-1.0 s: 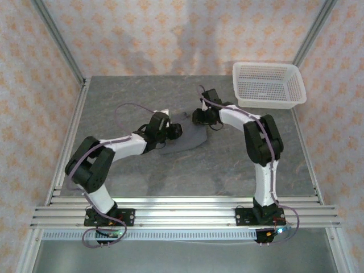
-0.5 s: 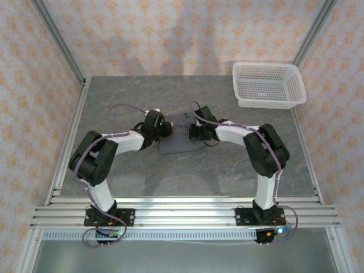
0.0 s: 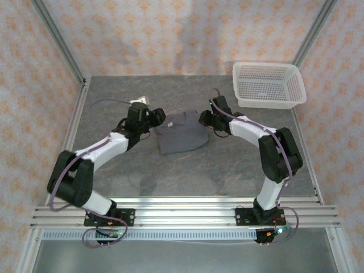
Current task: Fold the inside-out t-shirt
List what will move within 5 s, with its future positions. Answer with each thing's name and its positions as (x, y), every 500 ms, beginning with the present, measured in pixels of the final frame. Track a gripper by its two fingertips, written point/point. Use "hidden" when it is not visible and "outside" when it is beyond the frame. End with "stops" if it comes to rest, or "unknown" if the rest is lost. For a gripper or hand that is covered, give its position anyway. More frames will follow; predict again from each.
gray t-shirt: (182, 133) (166, 133) (145, 132) (125, 132) (116, 116) (111, 98) (109, 93) stops
robot's left gripper: (155, 116)/(163, 112) (136, 125)/(153, 120) (116, 149)/(127, 137) (122, 153)/(126, 143) (122, 128)/(124, 122) (108, 109)/(110, 102) (103, 101)/(105, 92) (99, 92)/(106, 77) (102, 128)/(119, 117) (91, 142)/(111, 132) (98, 134)/(117, 128)
robot's right gripper: (202, 119)/(208, 122) (182, 129)/(185, 130) (141, 122)/(146, 124) (180, 107)/(185, 111) (183, 114)/(189, 118) (187, 111)/(193, 115) (190, 112)/(196, 116) (226, 104)/(240, 112) (258, 116)/(277, 125) (250, 130)/(269, 136) (250, 125)/(269, 131)

